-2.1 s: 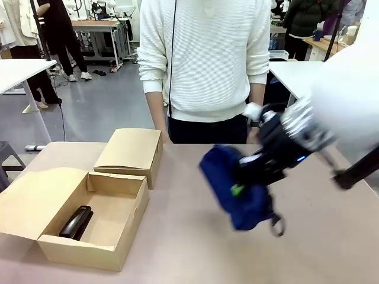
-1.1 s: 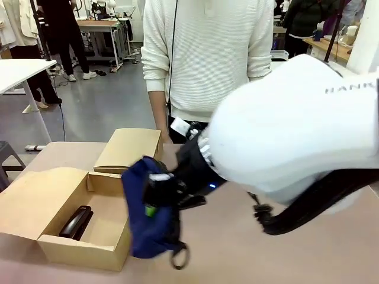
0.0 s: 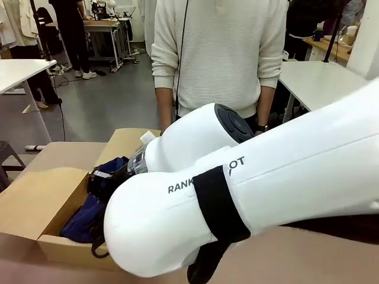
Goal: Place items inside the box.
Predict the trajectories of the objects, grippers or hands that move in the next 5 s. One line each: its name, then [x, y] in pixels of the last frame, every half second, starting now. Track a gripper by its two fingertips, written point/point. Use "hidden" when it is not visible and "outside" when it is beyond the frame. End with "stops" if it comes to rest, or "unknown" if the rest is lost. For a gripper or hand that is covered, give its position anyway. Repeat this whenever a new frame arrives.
blue CAMPUS pencil case: [99, 202] [116, 194] [104, 205] [82, 214] [82, 214] [95, 214] [103, 214] stops
robot's right gripper: [103, 207]/[100, 205] [119, 199]/[117, 197] [108, 202]/[106, 200] [87, 209]/[85, 208] [100, 215]/[76, 201] [106, 214]/[85, 202] [110, 211]/[80, 191] [106, 228]/[69, 205] [103, 221]/[66, 194] [102, 208]/[67, 177] [189, 135]/[188, 84]

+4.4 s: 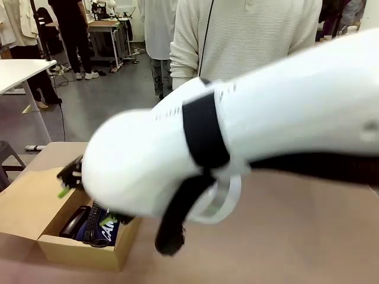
robot's left gripper: outside outside outside outside outside outside [66, 123]/[57, 132] [55, 117]/[45, 119] [37, 146]/[38, 134] [14, 159]/[19, 145] [18, 165]/[21, 149]
robot's right gripper: [102, 221]/[65, 194] [158, 130]/[149, 80] [274, 128]/[282, 82] [304, 122]/[316, 77] stops

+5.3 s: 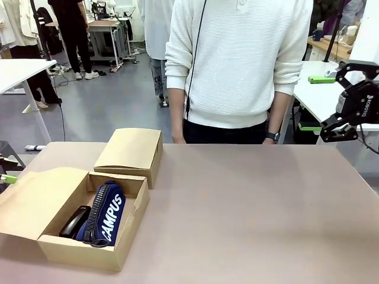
cardboard box with hinged lid: [76, 217] [76, 217] [76, 218] [76, 217] [76, 217] [76, 216] [76, 215] [74, 210] [74, 204] [81, 203] [95, 215]
robot's left gripper: [20, 173]/[21, 158] [26, 189]/[31, 174] [19, 190]/[23, 174] [6, 194]/[8, 179] [12, 196]/[14, 180] [19, 198]/[22, 183] [20, 205]/[33, 190] [19, 201]/[39, 184] outside/[30, 183] outside/[47, 191] [72, 201]/[100, 178]

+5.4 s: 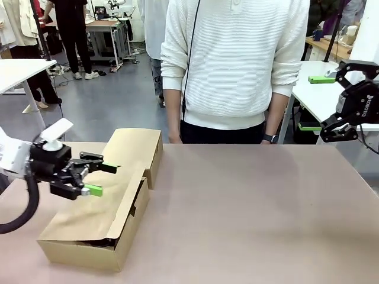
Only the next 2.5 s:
robot's left gripper: [106, 185]/[120, 164] [124, 200]/[134, 178] [111, 184]/[121, 165] [39, 155]/[57, 157] [28, 100]/[43, 135] [30, 112]/[44, 140]

